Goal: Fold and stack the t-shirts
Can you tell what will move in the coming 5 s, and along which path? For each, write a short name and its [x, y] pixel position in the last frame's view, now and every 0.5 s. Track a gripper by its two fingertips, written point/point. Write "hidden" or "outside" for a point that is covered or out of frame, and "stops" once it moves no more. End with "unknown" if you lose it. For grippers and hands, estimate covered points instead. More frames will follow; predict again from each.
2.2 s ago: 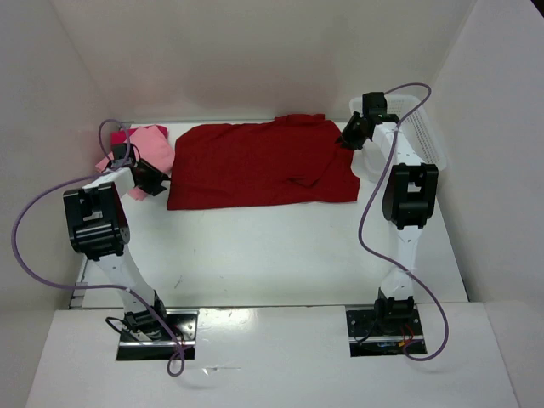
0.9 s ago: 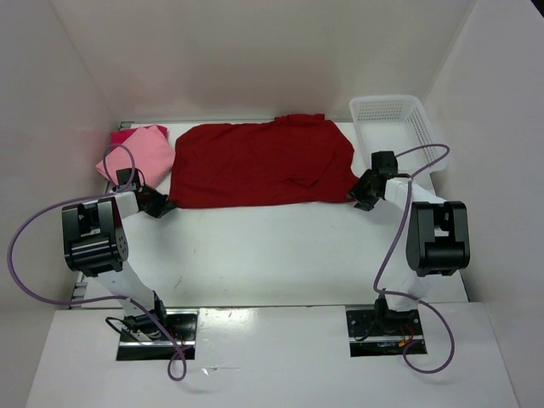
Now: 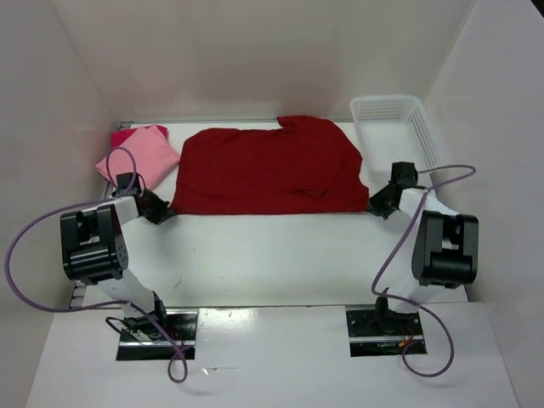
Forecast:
dark red t-shirt: [271, 169] [277, 191] [280, 200] stops
robot's left gripper: [175, 212]/[175, 212] [178, 236]/[178, 236] [171, 252]/[183, 233] [202, 217]/[202, 217] [240, 236]/[240, 236] [233, 240]/[234, 240] [228, 236]/[230, 235] [228, 233]/[230, 232] [228, 233]/[230, 232] [209, 204]/[211, 202] [176, 197]/[187, 187]
robot's right gripper: [368, 209]/[368, 209] [371, 225]/[371, 225] [369, 226]/[377, 233] [343, 225]/[346, 228] [325, 225]/[332, 230] [323, 215]/[323, 215] [296, 188]/[305, 193] [314, 201]/[316, 202] [324, 200]/[324, 200] [324, 212]/[324, 212] [311, 196]/[312, 197]

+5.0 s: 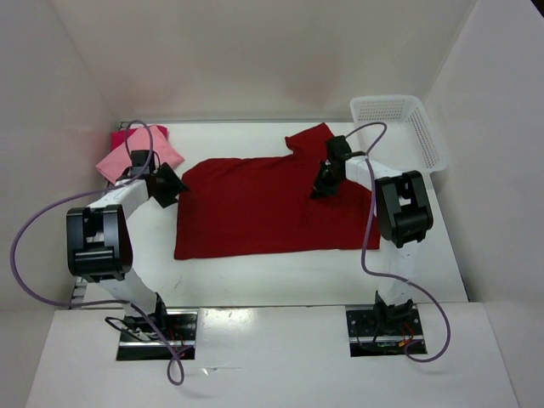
robot's left gripper: [178, 199]/[188, 189] [179, 179]/[185, 172] [191, 172]/[191, 172] [179, 160]/[194, 150] [187, 181]/[194, 175] [188, 190]/[195, 184] [193, 191]/[195, 189] [193, 186]/[193, 186] [190, 168]/[190, 168] [193, 168]/[193, 168] [196, 170]/[196, 170]
robot's right gripper: [312, 197]/[312, 197] [311, 193]/[312, 193] [310, 197]/[310, 197] [308, 195]/[309, 196] [308, 195]/[309, 196] [308, 195]/[309, 196] [308, 195]/[309, 196] [302, 176]/[307, 178] [305, 144]/[305, 144] [309, 124]/[319, 128] [321, 125]/[333, 130]

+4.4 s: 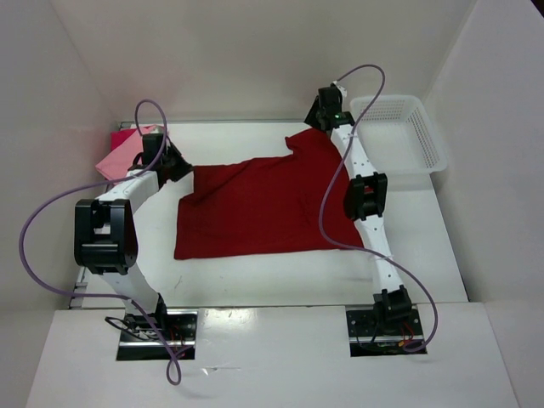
dark red t-shirt: [283, 201] [283, 202] [283, 202] [283, 202] [283, 202] [282, 201] [280, 201] [276, 208] [278, 217] stops
robot's left gripper: [192, 168]/[192, 168] [196, 169]/[196, 169] [196, 172]/[196, 172] [196, 178]/[196, 178] [196, 177]/[196, 177] [195, 174]/[195, 174] [185, 156]/[185, 156] [176, 172]/[176, 172] [174, 180]/[174, 180] [169, 207]/[171, 205] [183, 188]/[188, 184]
robot's right gripper: [307, 121]/[316, 125] [318, 123]/[330, 128] [328, 129]/[339, 134] [333, 133]/[335, 134] [324, 132]/[330, 135] [324, 129]/[324, 129] [324, 139]/[324, 139] [335, 168]/[335, 168] [360, 192]/[360, 192] [367, 207]/[367, 208] [345, 203]/[345, 203]

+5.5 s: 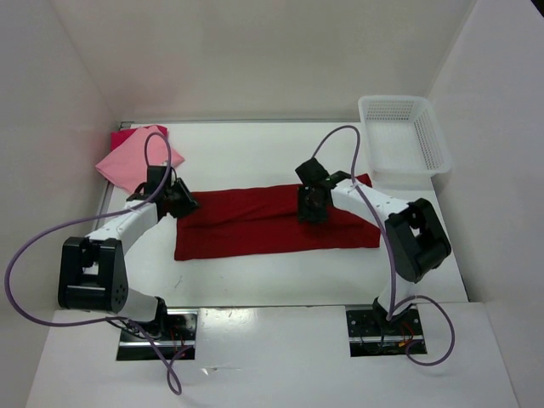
dark red t-shirt: [279, 219] [279, 219] [279, 219] [279, 219] [279, 219] [279, 219] [275, 217] [271, 213] stops
robot's left gripper: [195, 209]/[200, 206] [197, 211]/[202, 207] [197, 212]/[203, 208] [197, 209]/[202, 206] [190, 194]/[195, 191] [208, 191]/[213, 188] [201, 211]/[205, 206] [187, 200]/[189, 195] [177, 194]/[179, 189] [215, 192]/[219, 189] [235, 207]/[240, 205]
robot's right gripper: [300, 222]/[311, 223] [304, 220]/[315, 219] [310, 219]/[310, 219] [309, 216]/[309, 216] [299, 225]/[305, 225] [351, 194]/[354, 196] [356, 199]/[364, 205] [352, 199]/[352, 199] [349, 190]/[358, 196] [335, 199]/[341, 202] [329, 211]/[331, 212]

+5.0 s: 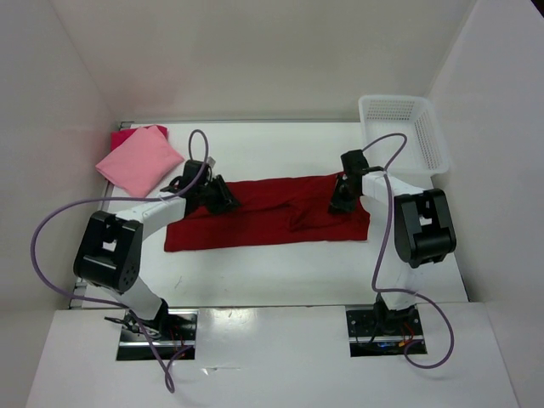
dark red t-shirt: [269, 212] [269, 212] [269, 212] [269, 212] [269, 212] [269, 212] [269, 212] [269, 212] [267, 210] [259, 202] [251, 194]
robot's left gripper: [235, 207]/[240, 205] [240, 215]/[245, 213] [238, 218]/[244, 216] [274, 206]/[285, 205] [279, 209]/[287, 208] [280, 208]/[288, 206] [272, 207]/[280, 205] [225, 205]/[231, 200] [199, 214]/[203, 207] [175, 218]/[181, 210] [201, 230]/[207, 225]
robot's right gripper: [329, 211]/[331, 212] [339, 224]/[339, 224] [344, 224]/[352, 229] [339, 211]/[342, 213] [339, 210]/[339, 210] [335, 230]/[335, 230] [300, 219]/[300, 219] [293, 228]/[296, 229] [319, 201]/[319, 201] [291, 159]/[291, 159] [264, 139]/[273, 142]

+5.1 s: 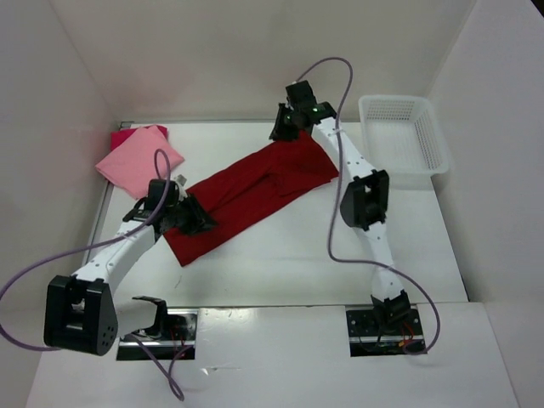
dark red t-shirt: [249, 192] [249, 192] [246, 191] [237, 187] [237, 187] [239, 189] [278, 201] [279, 201] [279, 201] [282, 197] [286, 190]
robot's left gripper: [211, 227]/[216, 223] [222, 212]/[223, 212] [226, 206]/[228, 206] [232, 203]/[236, 201] [231, 192]/[234, 190] [229, 201]/[233, 200] [231, 228]/[237, 226] [219, 260]/[232, 255] [227, 263]/[232, 261] [231, 268]/[231, 268] [239, 209]/[239, 209]
robot's right gripper: [270, 140]/[272, 140] [328, 182]/[328, 182] [322, 172]/[322, 172] [302, 165]/[308, 167] [243, 215]/[253, 218] [252, 214]/[252, 214] [299, 217]/[315, 225] [305, 268]/[316, 275] [302, 270]/[308, 275] [305, 282]/[305, 282] [317, 223]/[317, 223]

